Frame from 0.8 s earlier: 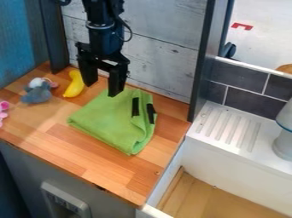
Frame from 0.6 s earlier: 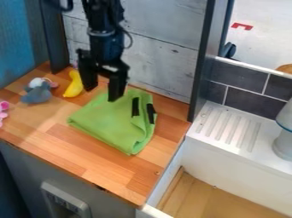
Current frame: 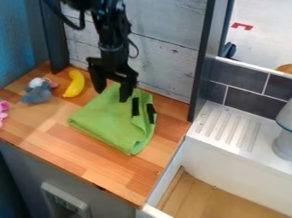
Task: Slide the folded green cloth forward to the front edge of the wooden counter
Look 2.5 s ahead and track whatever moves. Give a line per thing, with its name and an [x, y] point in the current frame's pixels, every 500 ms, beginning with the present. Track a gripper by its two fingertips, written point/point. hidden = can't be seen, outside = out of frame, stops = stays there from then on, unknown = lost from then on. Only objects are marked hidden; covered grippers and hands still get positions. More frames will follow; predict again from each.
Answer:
folded green cloth: [116, 117] [114, 122] [115, 140] [118, 149] [121, 155] [123, 161]
black robot gripper: [100, 93]/[123, 102] [97, 113]/[121, 120] [97, 131]/[122, 139] [99, 140]/[126, 146] [100, 141]/[128, 148] [100, 142]/[129, 150]

